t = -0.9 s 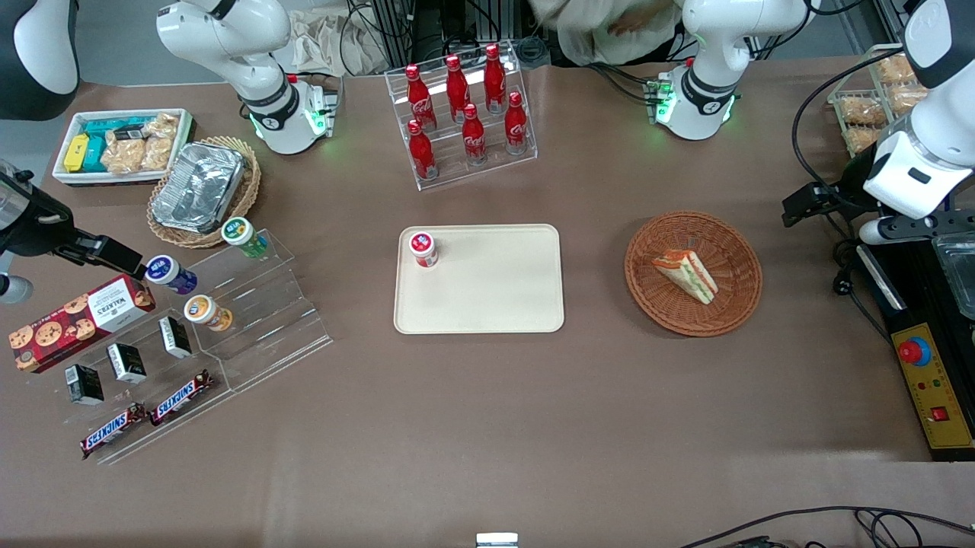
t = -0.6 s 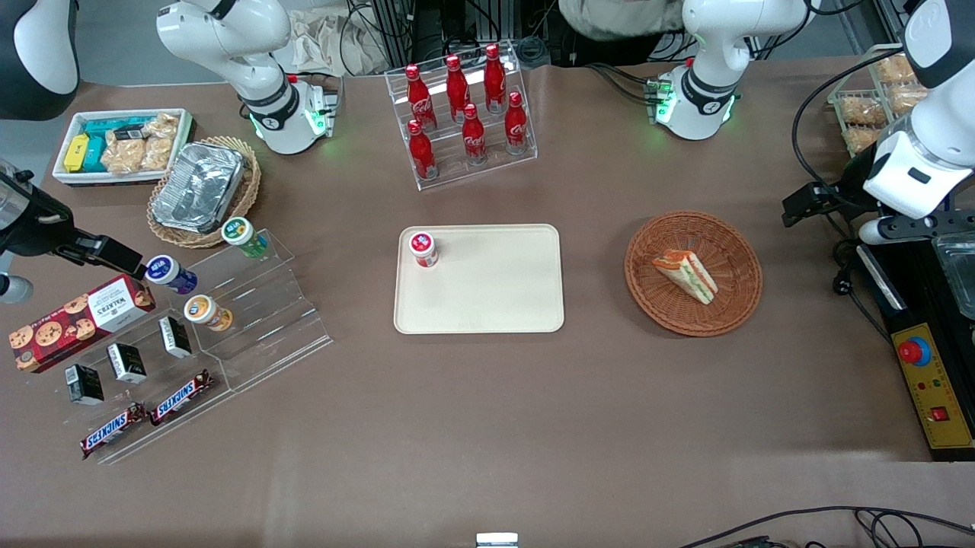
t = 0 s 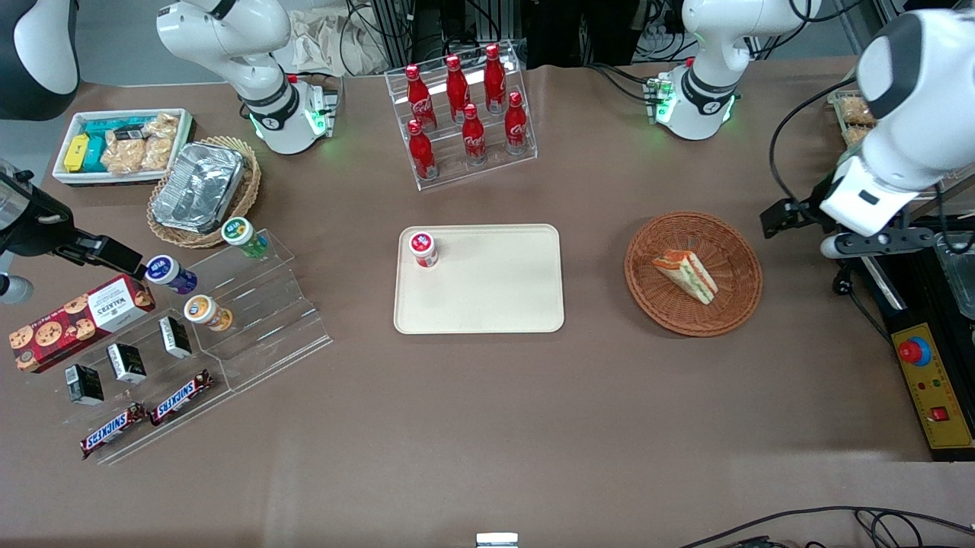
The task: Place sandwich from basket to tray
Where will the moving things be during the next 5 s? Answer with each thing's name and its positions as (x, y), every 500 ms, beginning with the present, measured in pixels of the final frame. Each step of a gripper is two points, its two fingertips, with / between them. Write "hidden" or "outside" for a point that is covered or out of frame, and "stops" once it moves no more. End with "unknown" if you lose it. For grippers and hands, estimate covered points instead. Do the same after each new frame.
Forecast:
wrapped triangular sandwich: (687, 274) (687, 274) (687, 274) (687, 274) (687, 274) (687, 274) (694, 268) (730, 240) (753, 221) (712, 219) (658, 237)
gripper: (768, 232)/(822, 227) (734, 239)/(774, 224) (703, 262)/(730, 234) (685, 278)/(706, 247) (673, 281)/(694, 250) (677, 282)/(691, 259) (690, 271)/(696, 261) (739, 231)/(744, 226) (753, 217)/(760, 212) (711, 211)/(719, 206) (652, 227)/(660, 224)

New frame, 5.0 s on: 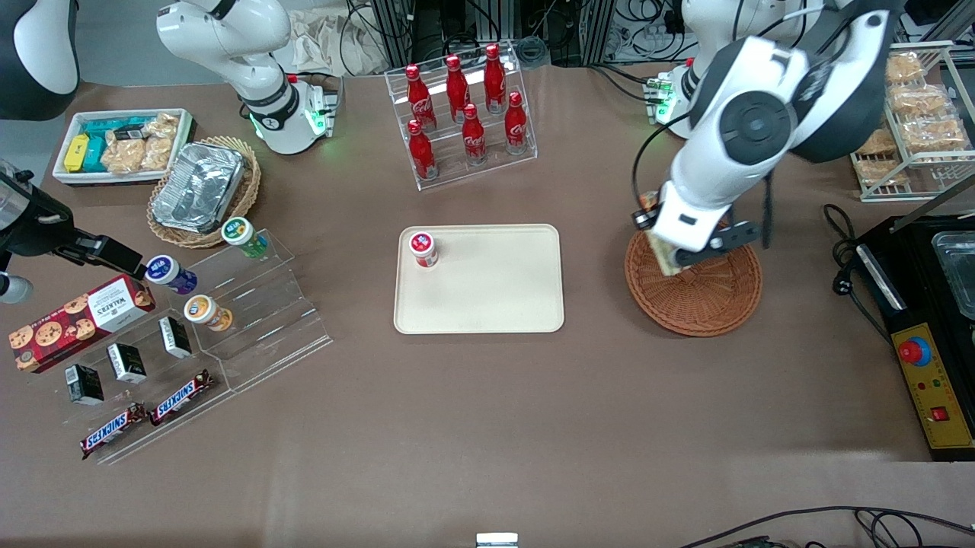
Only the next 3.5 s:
wrapped triangular sandwich: (663, 236) (608, 255) (552, 269) (539, 279) stops
gripper: (657, 224)/(665, 221) (597, 241)/(605, 239) (543, 252)/(550, 251) (529, 265)/(536, 265) (529, 273)/(553, 271) (570, 272)/(614, 255) (647, 289)/(690, 262) (733, 269)/(786, 250)

